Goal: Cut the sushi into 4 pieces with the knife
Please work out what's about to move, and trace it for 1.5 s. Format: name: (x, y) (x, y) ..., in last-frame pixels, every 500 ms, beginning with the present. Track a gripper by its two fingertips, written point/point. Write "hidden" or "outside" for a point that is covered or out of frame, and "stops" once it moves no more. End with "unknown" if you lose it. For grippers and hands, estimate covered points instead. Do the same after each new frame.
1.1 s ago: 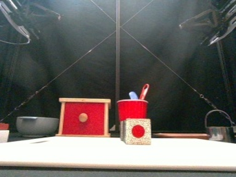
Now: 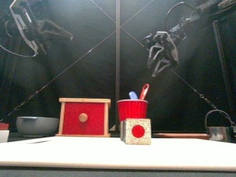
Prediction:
robot's left gripper: (64, 37)/(63, 34) (62, 41)/(61, 38) (60, 45)/(59, 42) (60, 47)/(59, 44)
robot's right gripper: (145, 64)/(152, 76) (137, 77)/(144, 90) (138, 83)/(145, 96) (142, 88)/(145, 94)

